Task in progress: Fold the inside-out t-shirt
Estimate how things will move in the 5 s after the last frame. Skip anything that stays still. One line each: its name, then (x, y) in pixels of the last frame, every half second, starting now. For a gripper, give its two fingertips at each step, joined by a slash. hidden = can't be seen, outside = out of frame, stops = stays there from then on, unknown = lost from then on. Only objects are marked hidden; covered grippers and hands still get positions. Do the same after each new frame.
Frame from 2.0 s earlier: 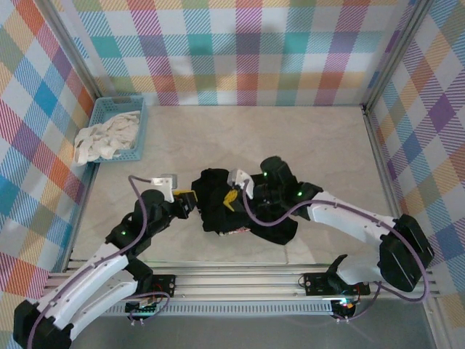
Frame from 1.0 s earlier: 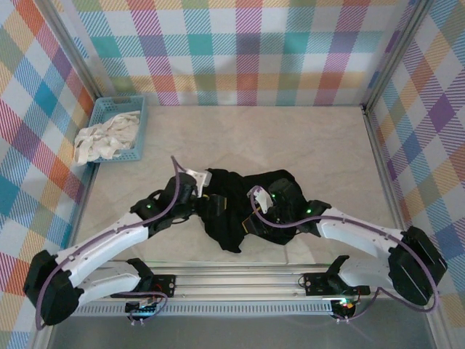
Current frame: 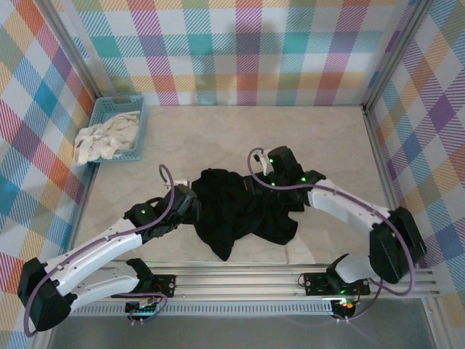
black t-shirt with floral print: (244, 208) (244, 208) (244, 207) (242, 159) (244, 167) (246, 185) (246, 186) (247, 180) stops
robot's left gripper: (177, 205)/(194, 205) (191, 175)/(208, 170) (211, 171)/(211, 171) (201, 111)/(201, 111) (191, 188)/(191, 188) (189, 201)/(189, 201) (187, 204)/(187, 204) (193, 205)/(202, 204) (224, 176)/(238, 184) (231, 172)/(232, 172) (229, 174)/(229, 174)
robot's right gripper: (249, 181)/(262, 176) (253, 175)/(269, 172) (256, 177)/(256, 177) (278, 111)/(279, 110) (299, 181)/(301, 181) (244, 188)/(255, 180) (229, 182)/(233, 177) (242, 161)/(242, 161) (241, 169)/(242, 169) (251, 167)/(255, 165) (242, 195)/(250, 184)

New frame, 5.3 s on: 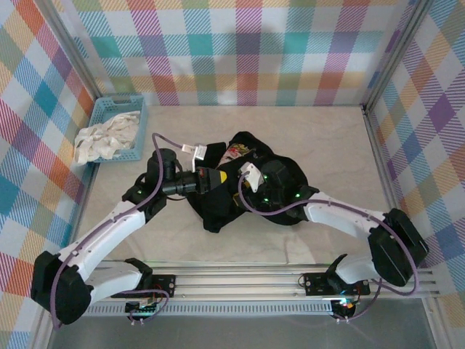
black t-shirt with floral print: (246, 182) (244, 190) (244, 191) stops
robot's left gripper: (226, 175)/(226, 175) (203, 167)/(207, 167) (199, 181)/(214, 185) (219, 198)/(228, 203) (217, 188)/(217, 188) (218, 178)/(218, 178) (218, 178)/(218, 178) (212, 175)/(212, 175) (195, 174)/(205, 176) (206, 183)/(220, 187) (219, 174)/(219, 174)
robot's right gripper: (235, 195)/(243, 187) (242, 190)/(242, 190) (241, 193)/(241, 192) (241, 192)/(242, 192) (250, 189)/(251, 188) (257, 180)/(262, 177) (249, 184)/(257, 175) (242, 184)/(243, 184) (242, 178)/(242, 178) (241, 177)/(241, 177) (246, 178)/(246, 178)

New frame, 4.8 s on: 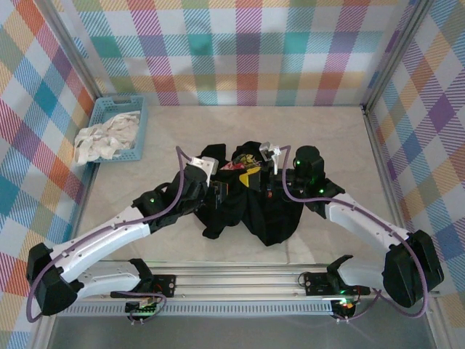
robot's left gripper: (215, 183)/(223, 185) (214, 175)/(214, 175) (219, 182)/(219, 182) (219, 184)/(219, 184) (206, 170)/(209, 171) (190, 175)/(202, 177) (201, 185)/(210, 185) (208, 185)/(215, 185) (208, 175)/(208, 175) (207, 167)/(207, 167) (209, 167)/(209, 167)
robot's right gripper: (241, 177)/(241, 177) (252, 176)/(252, 175) (249, 184)/(256, 175) (236, 191)/(239, 182) (228, 188)/(228, 187) (227, 178)/(227, 178) (226, 177)/(226, 177) (226, 177)/(226, 177) (236, 178)/(236, 177) (236, 179)/(237, 177) (245, 183)/(250, 177)

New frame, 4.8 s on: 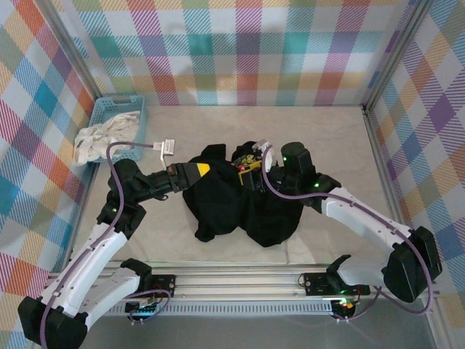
robot's left gripper: (208, 167)/(208, 167) (209, 167)/(209, 167) (209, 168)/(209, 168) (209, 167)/(209, 167) (200, 165)/(200, 165) (207, 170)/(207, 170) (212, 173)/(212, 173) (212, 173)/(212, 173) (212, 174)/(212, 174) (193, 163)/(193, 163) (198, 161)/(198, 161)
robot's right gripper: (239, 175)/(245, 170) (238, 189)/(241, 182) (231, 188)/(233, 181) (224, 181)/(224, 181) (242, 176)/(242, 176) (246, 192)/(247, 190) (245, 193)/(252, 186) (233, 209)/(240, 196) (241, 193)/(241, 192) (262, 182)/(262, 181) (255, 185)/(255, 184)

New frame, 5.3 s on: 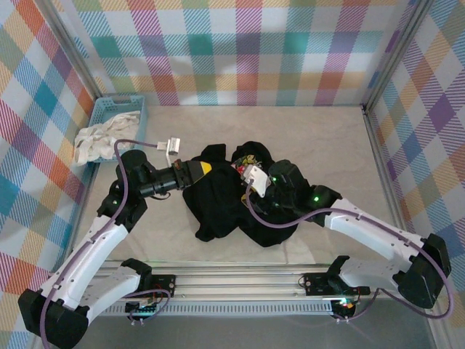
robot's left gripper: (210, 167)/(211, 167) (210, 169)/(211, 169) (205, 176)/(205, 176) (200, 176)/(200, 176) (188, 193)/(188, 193) (196, 183)/(196, 183) (198, 184)/(198, 184) (197, 184)/(198, 184) (180, 167)/(191, 172) (199, 164)/(208, 182) (214, 175)/(216, 182)
robot's right gripper: (244, 196)/(249, 188) (247, 188)/(254, 177) (241, 199)/(248, 184) (242, 186)/(252, 174) (242, 190)/(252, 180) (216, 199)/(222, 176) (206, 193)/(208, 175) (206, 184)/(206, 183) (217, 181)/(217, 181) stops

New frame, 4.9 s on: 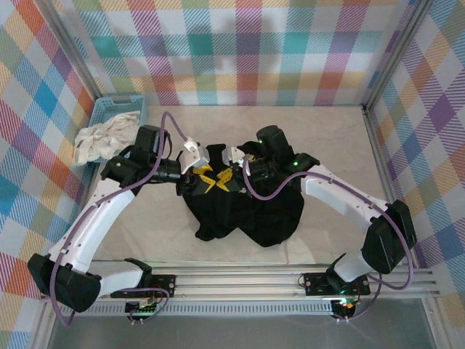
black t-shirt with floral print: (244, 195) (244, 195) (243, 195) (239, 194) (232, 188) (224, 183) (217, 177) (216, 180) (215, 184) stops
robot's left gripper: (212, 172)/(215, 183) (210, 177)/(210, 177) (187, 167)/(187, 167) (161, 156)/(161, 156) (150, 149)/(151, 149) (143, 141)/(143, 141) (107, 117)/(107, 117) (136, 139)/(136, 139) (149, 141)/(149, 141) stops
robot's right gripper: (218, 184)/(218, 184) (218, 181)/(218, 180) (242, 165)/(256, 154) (267, 186)/(284, 183) (267, 170)/(278, 168) (283, 156)/(284, 156) (305, 128)/(306, 128) (286, 135)/(290, 136) (287, 173)/(297, 175) (280, 187)/(291, 187) (283, 188)/(288, 187)

